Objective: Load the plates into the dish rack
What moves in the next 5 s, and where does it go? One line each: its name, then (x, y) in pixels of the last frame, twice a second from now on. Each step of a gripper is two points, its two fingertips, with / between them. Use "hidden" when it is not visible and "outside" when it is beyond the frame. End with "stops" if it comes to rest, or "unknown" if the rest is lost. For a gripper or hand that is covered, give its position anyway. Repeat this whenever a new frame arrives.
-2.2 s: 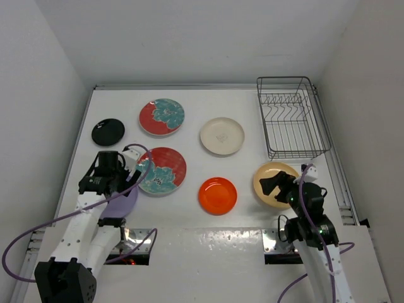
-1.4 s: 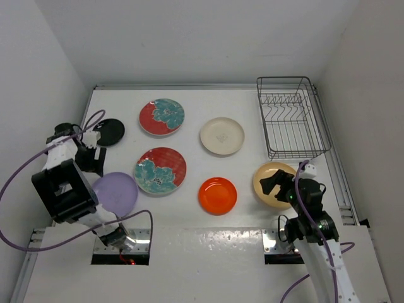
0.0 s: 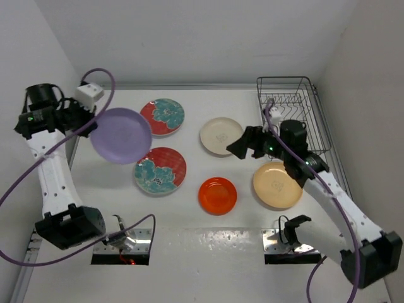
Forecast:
purple plate: (121, 136) (168, 132) (186, 109) (260, 74) (305, 79) (306, 83) (308, 88) (308, 97) stops
robot's left gripper: (97, 125)/(97, 125) (150, 119)/(150, 119) (145, 100)/(159, 112) (125, 92)/(143, 101) (132, 102)/(148, 110) (132, 103)/(149, 110) (133, 105)/(149, 113) (134, 106)/(150, 114) (133, 106)/(149, 114) (134, 106)/(149, 115) (147, 124)/(160, 135)
robot's right gripper: (227, 147)/(243, 143) (181, 142)/(190, 136) (198, 118)/(200, 118) (303, 74)/(306, 75) (317, 94)/(319, 94) (320, 90)/(323, 90) (319, 103)/(321, 103) (317, 109)/(320, 110) (314, 112)/(325, 116) (319, 101)/(339, 110) (314, 134)/(328, 152)

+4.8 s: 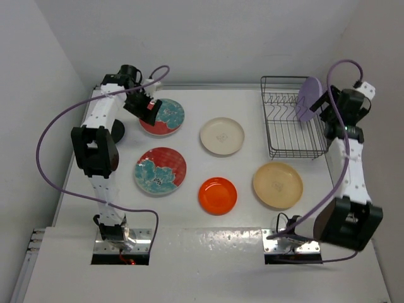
yellow plate: (278, 185) (278, 185) (282, 184) (284, 178) (255, 176) (270, 110) (315, 78) (315, 82) (308, 91) (302, 97) (303, 98)
robot's left gripper: (140, 115)/(154, 125) (147, 124)/(160, 135) (143, 119)/(157, 132) (142, 118)/(156, 131) (142, 117)/(156, 129) (137, 116)/(151, 129) (130, 109)/(146, 120) (132, 112)/(146, 122) stops
robot's right gripper: (321, 105)/(340, 119) (299, 171)/(310, 189) (299, 197)/(303, 202) (300, 196)/(300, 196) (276, 189)/(276, 189) (279, 114)/(279, 114) (333, 74)/(333, 74) (327, 73)/(327, 73) (316, 89)/(316, 89) (306, 99)/(312, 97) (254, 87)/(275, 86)

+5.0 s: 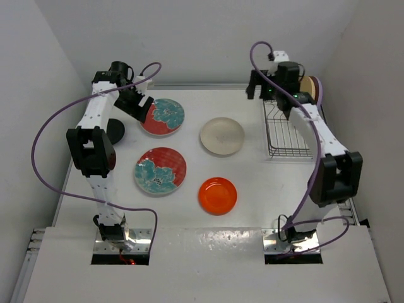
cream plate: (222, 136) (222, 136) (219, 133) (242, 89) (313, 70) (307, 84) (298, 95) (296, 98) stops
robot's left gripper: (128, 112)/(143, 122) (129, 116)/(144, 125) (129, 116)/(144, 125) (129, 117)/(144, 126) (117, 120)/(133, 125) (113, 120)/(129, 124) (113, 120)/(129, 124) (111, 120)/(127, 124) (98, 122)/(116, 123) (88, 136)/(104, 131) (131, 120)/(143, 119)
robot's right gripper: (248, 90)/(269, 90) (237, 131)/(250, 136) (242, 137)/(242, 137) (265, 92)/(265, 92) (335, 63)/(335, 63) (319, 75)/(319, 75) (310, 85)/(310, 85) (301, 97)/(303, 96) (290, 90)/(307, 83) (254, 88)/(278, 83) (230, 107)/(251, 101)

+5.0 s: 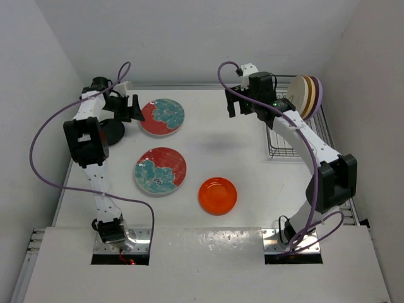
red and teal floral plate: (162, 117) (165, 117) (176, 125) (189, 110) (197, 114) (207, 120) (203, 121) (232, 102) (294, 84) (290, 95) (291, 97)
robot's left gripper: (131, 121)/(143, 120) (144, 121)/(151, 119) (159, 123)/(159, 123) (172, 97)/(172, 97) (183, 95)/(183, 95) (197, 100)/(197, 101) (188, 94)/(192, 98) (150, 72)/(169, 82) (136, 95)/(153, 105) (141, 117)/(156, 126) (140, 141)/(153, 149)
robot's right gripper: (230, 107)/(251, 101) (232, 109)/(253, 103) (230, 109)/(252, 103) (216, 121)/(234, 113) (223, 111)/(238, 106) (219, 114)/(229, 112) (218, 116)/(218, 116) (249, 97)/(250, 97) (304, 72)/(304, 72) (298, 88)/(299, 88) (296, 93)/(305, 94)

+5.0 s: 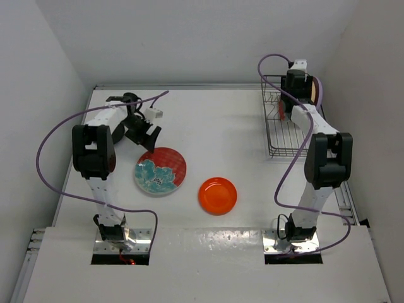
red and teal floral plate: (160, 170) (164, 174) (168, 171) (177, 143) (180, 144) (224, 106) (283, 86) (286, 95) stops
robot's left gripper: (139, 144)/(152, 152) (141, 160)/(150, 164) (153, 157)/(153, 157) (168, 128)/(168, 128) (171, 124)/(171, 124) (139, 98)/(157, 106) (122, 102)/(142, 107) (122, 106)/(142, 111) (122, 106)/(142, 112) (119, 105)/(140, 111) (103, 112)/(125, 116)
robot's right gripper: (293, 93)/(307, 94) (282, 80)/(305, 78) (242, 107)/(261, 101) (194, 128)/(205, 119) (195, 138)/(195, 137) (224, 113)/(225, 113) (301, 85)/(302, 85) (296, 92)/(297, 92) (289, 86)/(304, 86) (266, 88)/(288, 85) (232, 181)/(247, 177)

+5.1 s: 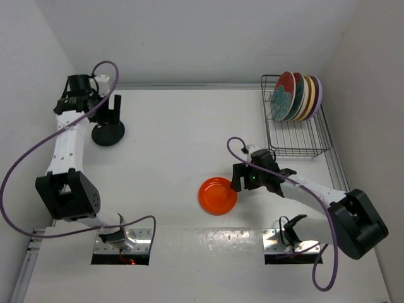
orange plate: (218, 196) (217, 187) (217, 163) (273, 90) (285, 85) (279, 96) (275, 102) stops
small black plate: (108, 132) (108, 132) (108, 132) (108, 132) (108, 132) (108, 132) (108, 132) (115, 133) (141, 137) (174, 139) (177, 141)
robot's left gripper: (95, 117)/(118, 120) (83, 135)/(108, 136) (84, 129)/(108, 130) (81, 115)/(104, 116) (83, 120)/(105, 120) (83, 129)/(104, 128) (88, 136)/(107, 134) (103, 134)/(105, 134) (129, 133)/(129, 133) (164, 129)/(164, 129) (166, 129)/(167, 129)
robot's right gripper: (231, 186)/(245, 183) (226, 190)/(227, 190) (232, 162)/(232, 162) (290, 86)/(290, 86) (296, 81)/(296, 81) (286, 95)/(286, 95) (274, 97)/(288, 95) (270, 77)/(289, 75) (221, 97)/(239, 89) (188, 136)/(198, 133) (189, 138)/(189, 138)

